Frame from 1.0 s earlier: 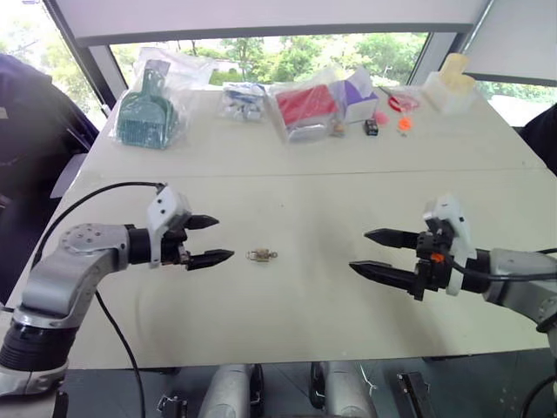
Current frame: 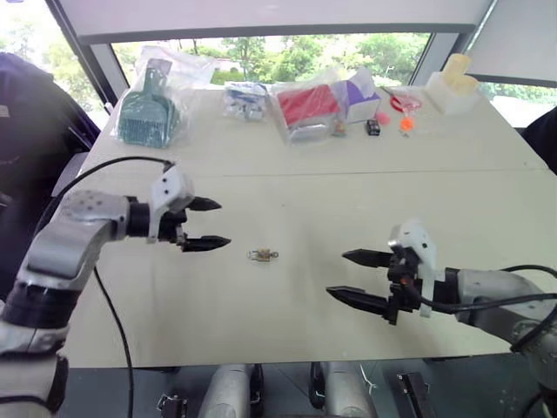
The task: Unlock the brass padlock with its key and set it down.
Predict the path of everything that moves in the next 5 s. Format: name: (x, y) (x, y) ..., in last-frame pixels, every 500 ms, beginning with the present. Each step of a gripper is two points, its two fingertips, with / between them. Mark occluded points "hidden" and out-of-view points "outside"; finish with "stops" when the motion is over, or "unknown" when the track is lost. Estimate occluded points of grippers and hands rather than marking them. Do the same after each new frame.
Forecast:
brass padlock: (261, 255) (261, 255) (261, 255) (262, 251) (277, 222) (313, 168) (318, 159) (318, 154) (314, 156) (316, 148) (317, 153)
silver key: (274, 254) (274, 254) (274, 254) (275, 250) (291, 219) (329, 165) (334, 156) (334, 150) (332, 152) (335, 145) (337, 150)
left gripper: (222, 206)/(231, 240) (270, 223)/(265, 254) (271, 239)/(264, 271) (269, 241)/(267, 262) (282, 215)/(283, 227) (319, 159)/(321, 176) (325, 150)/(326, 166) (325, 145)/(326, 162) (322, 145)/(323, 163) (325, 136)/(324, 155) (326, 142)/(327, 162)
right gripper: (342, 254)/(326, 289) (333, 248)/(309, 277) (344, 243)/(316, 271) (339, 239)/(312, 261) (334, 206)/(312, 217) (331, 143)/(331, 152) (329, 138)/(330, 146) (333, 149)/(332, 153) (329, 145)/(329, 152) (334, 138)/(333, 145) (334, 148)/(335, 153)

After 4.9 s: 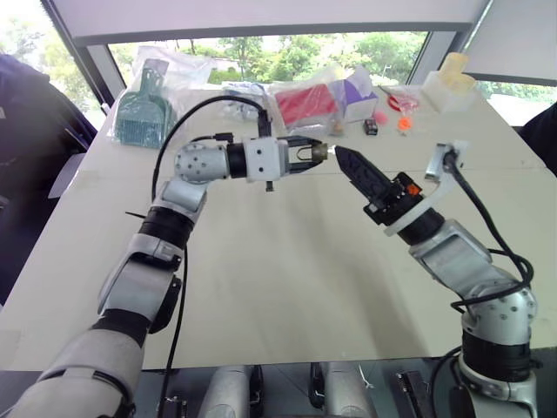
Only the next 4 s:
brass padlock: (313, 153) (333, 154) (333, 153) (326, 157) (323, 159) (324, 161) (326, 162) (321, 169) (309, 206)
silver key: (332, 150) (354, 153) (354, 152) (347, 156) (345, 159) (345, 161) (345, 165) (340, 175) (324, 210)
left gripper: (322, 142)/(323, 161) (343, 143)/(342, 164) (344, 142)/(343, 163) (330, 140)/(330, 180) (311, 132)/(316, 179) (314, 120)/(320, 167) (313, 112)/(321, 158) (299, 126)/(309, 168) (259, 201)/(266, 234)
right gripper: (335, 145)/(336, 151) (327, 158)/(331, 164) (332, 155)/(333, 160) (326, 159)/(328, 163) (324, 160)/(326, 165) (324, 163)/(326, 166) (324, 165)/(326, 169) (321, 176)/(323, 179) (312, 210)/(312, 214)

